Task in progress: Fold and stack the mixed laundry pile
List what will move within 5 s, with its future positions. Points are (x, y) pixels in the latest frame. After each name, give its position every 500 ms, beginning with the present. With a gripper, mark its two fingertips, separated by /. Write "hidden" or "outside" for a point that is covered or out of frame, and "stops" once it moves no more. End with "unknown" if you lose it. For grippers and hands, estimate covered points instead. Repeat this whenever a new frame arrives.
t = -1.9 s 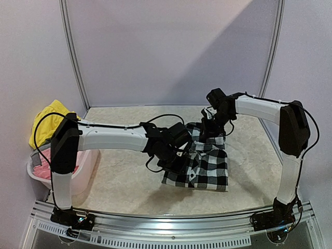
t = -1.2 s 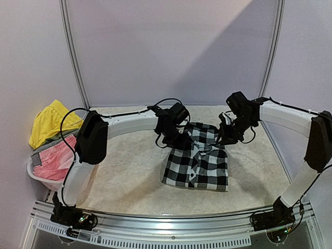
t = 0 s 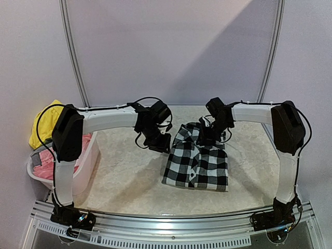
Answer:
black and white plaid shirt: (198, 158) (198, 158) (198, 158) (198, 158) (198, 158) (198, 158) (198, 158) (198, 156) (195, 157) (189, 167) (184, 174)
robot's left gripper: (163, 151)/(169, 152) (141, 127)/(161, 129) (157, 141)/(172, 151) (164, 141)/(176, 155) (179, 147)/(185, 166) (192, 167)/(191, 185) (194, 177)/(193, 189) (195, 177)/(195, 182) (192, 181)/(192, 181) (184, 189)/(184, 189) (174, 189)/(174, 189)
robot's right gripper: (197, 144)/(200, 145) (207, 130)/(211, 131) (195, 138)/(199, 138) (189, 154)/(192, 155) (190, 155)/(192, 156) (219, 144)/(223, 146) (234, 158)/(239, 160) (237, 162)/(241, 164) (234, 156)/(238, 158) (210, 151)/(213, 153) (185, 165)/(186, 166)

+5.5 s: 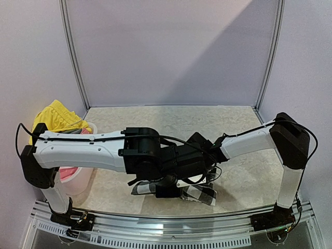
black and white plaid shirt: (179, 179) (181, 183) (184, 182) (185, 183) (189, 175) (191, 166) (186, 164) (182, 171) (182, 176) (186, 173) (190, 173)
robot's left gripper: (176, 185)/(176, 185) (180, 183)/(180, 184) (184, 178)/(184, 179) (187, 173)/(187, 173) (191, 161)/(191, 161) (193, 153)/(193, 153) (184, 157)/(184, 158) (178, 161)/(178, 161) (185, 159)/(185, 160) (189, 154)/(189, 155) (197, 152)/(197, 152)
robot's right gripper: (175, 189)/(175, 189) (180, 191)/(182, 191) (203, 192)/(206, 192) (218, 192)/(221, 192) (241, 180)/(244, 181) (244, 160)/(246, 160) (206, 147)/(207, 147) (178, 183)/(178, 183) (183, 181)/(184, 181) (211, 153)/(213, 154) (230, 155)/(232, 155)

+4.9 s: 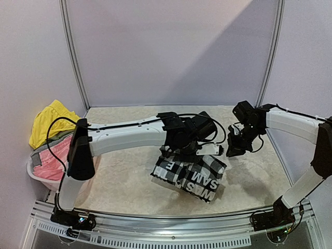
black and white plaid shirt: (189, 174) (191, 169) (191, 168) (191, 167) (189, 165) (186, 162) stops
robot's left gripper: (195, 152)/(195, 152) (193, 136)/(196, 155) (184, 117)/(195, 133) (171, 149)/(180, 158) (158, 170)/(168, 177) (167, 139)/(179, 144) (165, 140)/(175, 144) (157, 146)/(167, 149) (156, 140)/(168, 143) (162, 138)/(174, 143) (155, 167)/(166, 172)
robot's right gripper: (227, 155)/(229, 156) (233, 157)/(235, 157) (224, 141)/(226, 142) (212, 153)/(213, 153) (205, 152)/(206, 152) (203, 139)/(206, 139) (200, 162)/(203, 163) (202, 173)/(205, 174) (200, 164)/(203, 165) (199, 136)/(202, 138) (203, 145)/(206, 146)

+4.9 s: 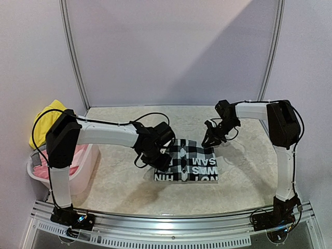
black and white plaid shirt: (186, 161) (185, 161) (185, 161) (185, 161) (186, 160) (193, 150) (207, 134) (221, 122) (233, 115) (237, 113) (238, 113)
robot's left gripper: (156, 164)/(167, 169) (153, 165)/(165, 170) (133, 136)/(155, 145) (99, 143)/(122, 147) (95, 145)/(118, 148) (97, 146)/(120, 149) (101, 147)/(123, 152) (110, 142)/(132, 151) (121, 135)/(143, 145) (126, 133)/(147, 143) (127, 132)/(148, 142)
robot's right gripper: (203, 145)/(205, 146) (206, 131)/(209, 132) (200, 128)/(209, 129) (178, 152)/(187, 155) (178, 163)/(187, 165) (191, 151)/(200, 152) (204, 133)/(211, 136) (221, 119)/(227, 123) (234, 113)/(239, 117) (239, 109)/(243, 114) (239, 96)/(246, 102)

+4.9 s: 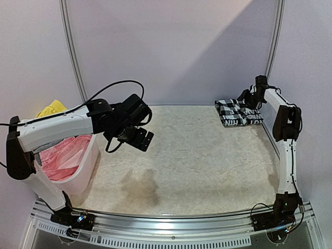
pink shorts: (64, 158) (64, 158) (64, 158) (64, 158) (64, 158) (64, 158) (64, 158) (64, 158) (65, 159) (68, 145) (79, 119)
robot's left gripper: (127, 132)/(148, 142) (124, 133)/(145, 143) (123, 132)/(144, 142) (120, 129)/(141, 140) (107, 122)/(129, 130) (71, 128)/(91, 129) (51, 139)/(67, 137) (54, 149)/(65, 147) (66, 151)/(66, 151) (68, 120)/(68, 120) (69, 52)/(69, 52)
robot's right gripper: (239, 99)/(245, 105) (240, 106)/(245, 110) (226, 116)/(231, 120) (222, 117)/(227, 121) (220, 104)/(225, 108) (218, 100)/(225, 105) (217, 119)/(225, 124) (221, 126)/(229, 131) (221, 127)/(228, 132) (222, 122)/(230, 127) (225, 98)/(233, 104)

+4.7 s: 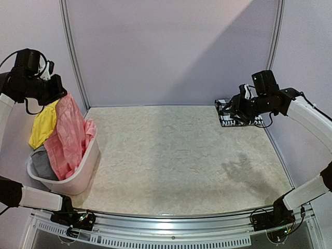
pink shorts: (69, 139) (88, 100) (135, 153) (143, 162) (147, 165) (149, 167) (153, 166) (158, 167) stops
robot's left gripper: (67, 93)/(67, 93) (87, 27)/(87, 27) (187, 129)/(203, 130) (154, 142)/(174, 148) (147, 165)/(162, 175) (162, 175)/(171, 186) (193, 171)/(194, 171) (177, 163)/(192, 177) (131, 173)/(146, 182) (129, 178)/(143, 183) (137, 176)/(151, 181)
robot's right gripper: (223, 110)/(230, 116) (228, 90)/(237, 97) (250, 112)/(261, 119) (244, 128)/(254, 134) (226, 139)/(236, 145) (229, 141)/(239, 146) (242, 144)/(254, 149) (237, 157)/(247, 163) (210, 166)/(220, 172) (203, 176)/(210, 181) (203, 179)/(204, 179)

